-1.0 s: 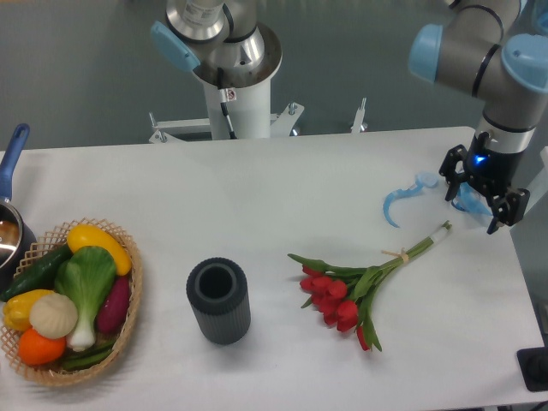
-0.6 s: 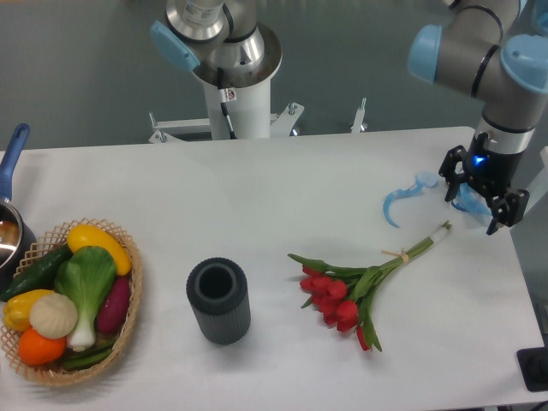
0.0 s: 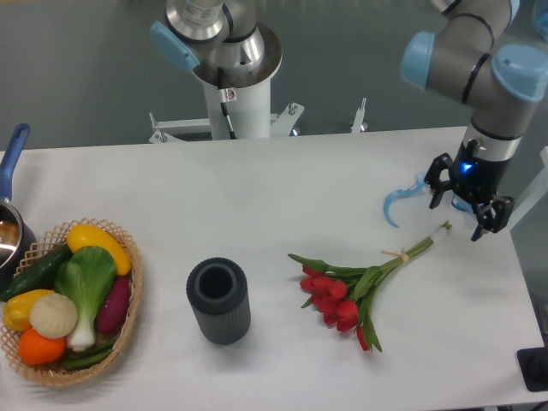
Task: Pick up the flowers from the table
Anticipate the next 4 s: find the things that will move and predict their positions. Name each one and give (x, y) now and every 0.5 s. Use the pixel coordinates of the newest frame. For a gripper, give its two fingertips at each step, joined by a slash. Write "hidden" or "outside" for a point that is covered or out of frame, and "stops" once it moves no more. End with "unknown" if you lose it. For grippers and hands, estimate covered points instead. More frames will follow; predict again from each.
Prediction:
gripper: (476, 236)/(437, 206) (442, 252)/(404, 222) (401, 267)/(368, 235) (395, 280)/(364, 247) (390, 289)/(358, 258) (380, 287)/(360, 265) (376, 281)/(369, 275) (394, 278)/(385, 272) (369, 267)/(355, 261)

